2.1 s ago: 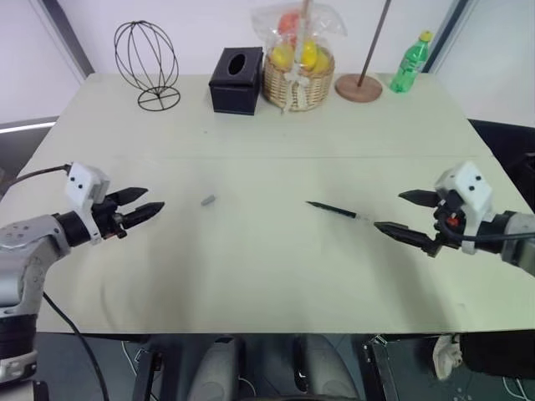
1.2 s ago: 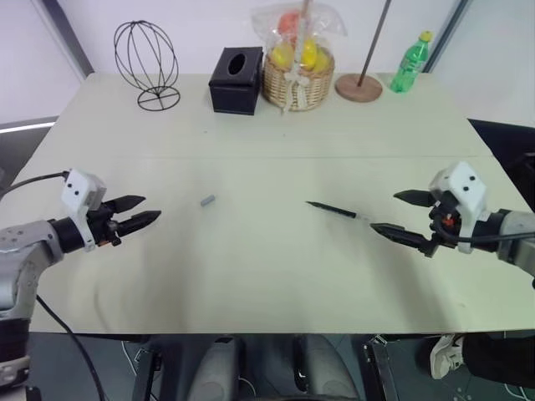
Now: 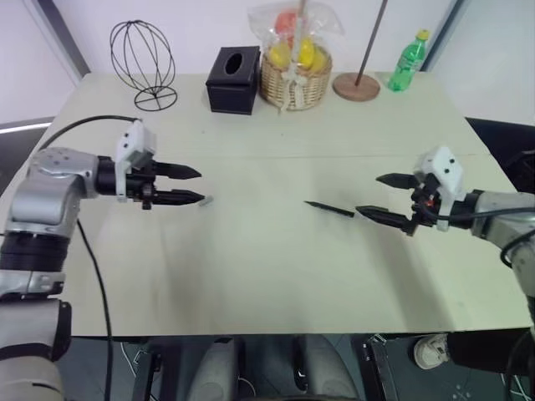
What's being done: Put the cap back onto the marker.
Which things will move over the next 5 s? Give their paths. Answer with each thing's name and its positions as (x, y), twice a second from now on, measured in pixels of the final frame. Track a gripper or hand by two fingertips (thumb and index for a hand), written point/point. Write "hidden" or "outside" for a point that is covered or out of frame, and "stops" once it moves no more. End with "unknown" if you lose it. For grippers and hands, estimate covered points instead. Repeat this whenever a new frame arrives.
black marker: (337, 211) (337, 211) (337, 211) (337, 211) (334, 208) (327, 201) (308, 183) (307, 186) (307, 184) (310, 183) (314, 179)
left gripper: (201, 175)/(206, 197) (209, 177)/(211, 199) (207, 181)/(212, 203) (207, 181)/(213, 202) (209, 184)/(216, 205) (193, 181)/(201, 200) (169, 178)/(179, 196) (188, 194)/(200, 209) (199, 195)/(209, 207) (208, 198)/(212, 204) (211, 192)/(215, 197)
right gripper: (375, 179)/(355, 208) (336, 181)/(324, 210) (329, 190)/(319, 217) (329, 194)/(319, 220) (320, 202)/(318, 208) (313, 196)/(311, 201) (291, 178)/(290, 184) (290, 181)/(289, 188) (289, 179)/(288, 185) (292, 178)/(291, 184) (295, 174)/(295, 181)

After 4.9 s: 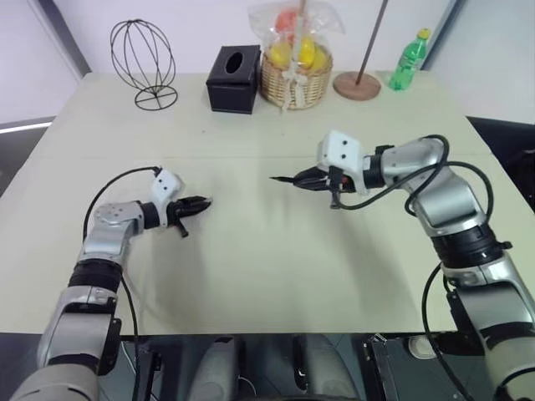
black marker: (312, 182) (322, 166) (311, 170) (311, 170) (309, 171) (310, 170) (310, 170) (310, 172) (309, 173) (313, 171) (313, 172)
small gray marker cap: (206, 200) (226, 169) (257, 170) (255, 168) (260, 166) (250, 167) (257, 167) (266, 170) (271, 172) (275, 170) (276, 171)
left gripper: (207, 199)/(211, 203) (227, 166)/(230, 174) (257, 167)/(259, 175) (257, 165)/(257, 172) (262, 163)/(263, 170) (253, 164)/(254, 171) (259, 164)/(260, 171) (269, 167)/(270, 174) (273, 168)/(274, 176) (277, 167)/(278, 175) (278, 168)/(279, 175)
right gripper: (293, 177)/(293, 184) (302, 164)/(303, 171) (293, 166)/(293, 174) (293, 166)/(293, 174) (290, 167)/(290, 175) (292, 166)/(292, 174) (291, 166)/(291, 174) (291, 169)/(291, 176) (292, 169)/(292, 177) (295, 167)/(295, 175) (296, 168)/(296, 175)

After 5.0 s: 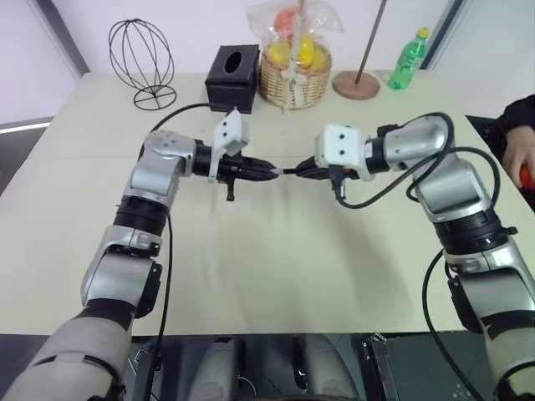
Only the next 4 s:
black marker: (313, 172) (311, 170) (314, 174) (318, 175) (318, 175) (306, 172) (341, 191) (409, 192) (431, 223)
small gray marker cap: (276, 171) (273, 171) (277, 173) (280, 174) (280, 175) hidden (308, 187) (384, 174) (411, 200)
left gripper: (278, 168)/(279, 175) (274, 168)/(276, 175) (279, 170)/(280, 177) (283, 170)/(285, 177) (283, 171)/(285, 179) (286, 159)/(292, 202) (264, 158)/(266, 180) (212, 147)/(227, 165) (201, 162)/(220, 173)
right gripper: (296, 168)/(296, 175) (293, 167)/(293, 174) (297, 170)/(297, 177) (299, 171)/(299, 178) (299, 172)/(299, 179) (286, 170)/(285, 176) (326, 186)/(325, 192) (399, 180)/(393, 188) (420, 194)/(403, 211)
human hand: (533, 176)/(519, 187) outside outside outside outside (532, 154)/(520, 151) (533, 178)/(531, 188) (533, 176)/(530, 185) (533, 180)/(529, 190)

